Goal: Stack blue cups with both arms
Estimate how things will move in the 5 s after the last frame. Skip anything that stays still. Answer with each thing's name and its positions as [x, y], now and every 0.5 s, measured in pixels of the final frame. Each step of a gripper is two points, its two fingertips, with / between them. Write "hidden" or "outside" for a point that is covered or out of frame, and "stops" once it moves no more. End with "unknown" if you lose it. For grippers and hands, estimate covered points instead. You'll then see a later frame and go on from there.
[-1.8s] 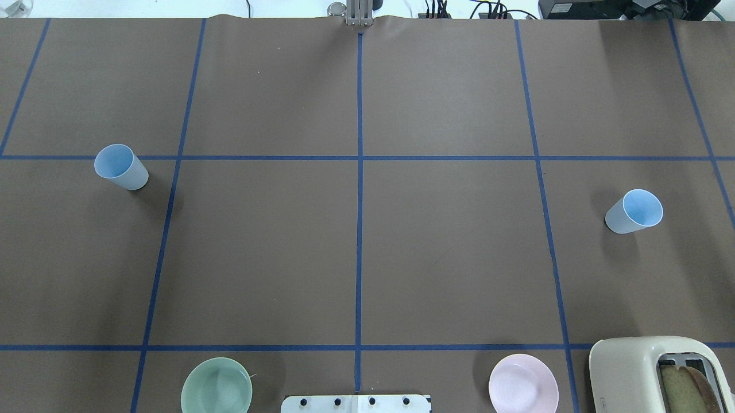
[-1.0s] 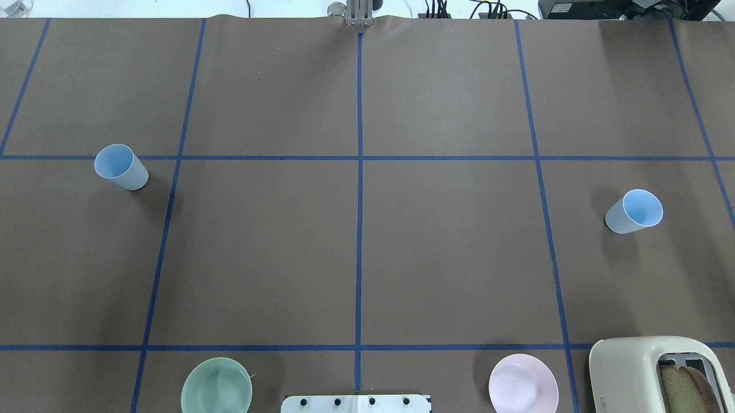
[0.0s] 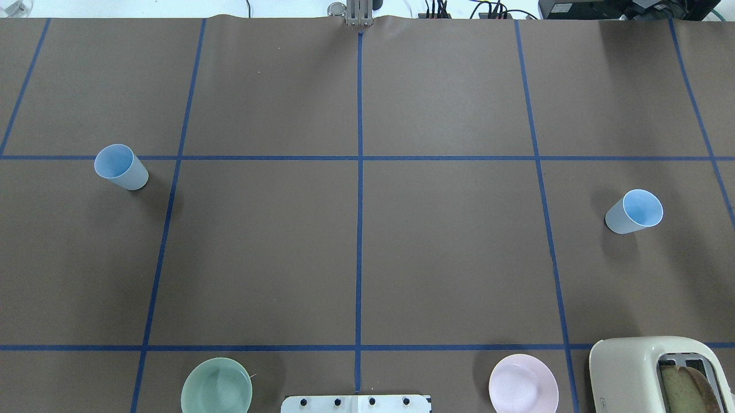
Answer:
light blue cup: [121, 168] [121, 168] [121, 168] [121, 168] [121, 168] [128, 163] [142, 152] [245, 175] [349, 200] [352, 208] [355, 216]
robot's left gripper: outside outside [14, 139]/[54, 145] [66, 151]/[107, 155] [91, 158]/[122, 162] [116, 162]/[119, 163] [144, 142]/[145, 142] [254, 155]/[255, 155] [331, 198]/[332, 198] [345, 213]/[346, 213] [341, 217]/[349, 217]
robot's right gripper: outside outside [730, 101]/outside [728, 103]/outside [726, 104]/outside [725, 104]/outside [725, 104]/outside [724, 104]/outside [721, 105]/outside stops

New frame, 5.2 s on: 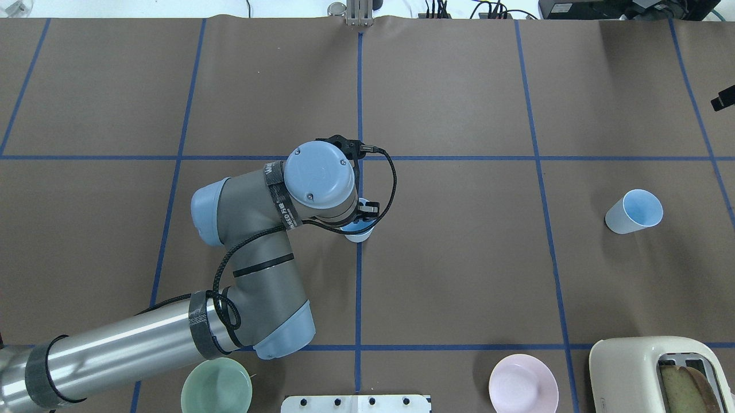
light blue cup: [634, 211] [634, 211] [634, 211] [634, 211] [634, 211] [634, 211] [634, 211] [628, 206] [572, 202] [482, 199] [391, 196]
robot's left gripper: [336, 215]/[355, 216] [279, 170]/[325, 173] [112, 95]/[158, 108] outside outside outside outside outside outside outside outside
robot's right gripper: [716, 105]/outside [705, 97]/outside [687, 106]/[728, 89] [669, 138]/[708, 123] [660, 177]/[696, 161] [645, 198]/[680, 181] [640, 207]/[666, 193] [646, 202]/[647, 201] [609, 168]/[610, 168] [493, 134]/[494, 134] [393, 169]/[395, 169]

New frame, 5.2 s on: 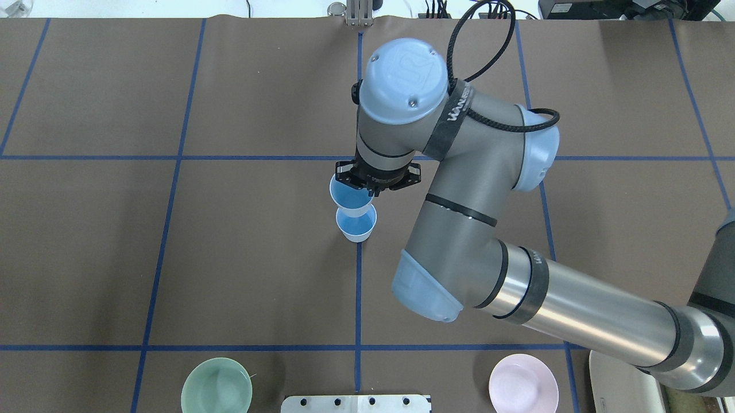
light blue cup: [351, 195] [355, 205] [358, 215] stops
robot's right gripper: [374, 191]/[376, 191] [373, 213]/[375, 213] [371, 221]/[378, 220] [360, 204]/[399, 203] [420, 125]/[468, 119] [573, 69]/[617, 55] [706, 110]/outside outside outside stops

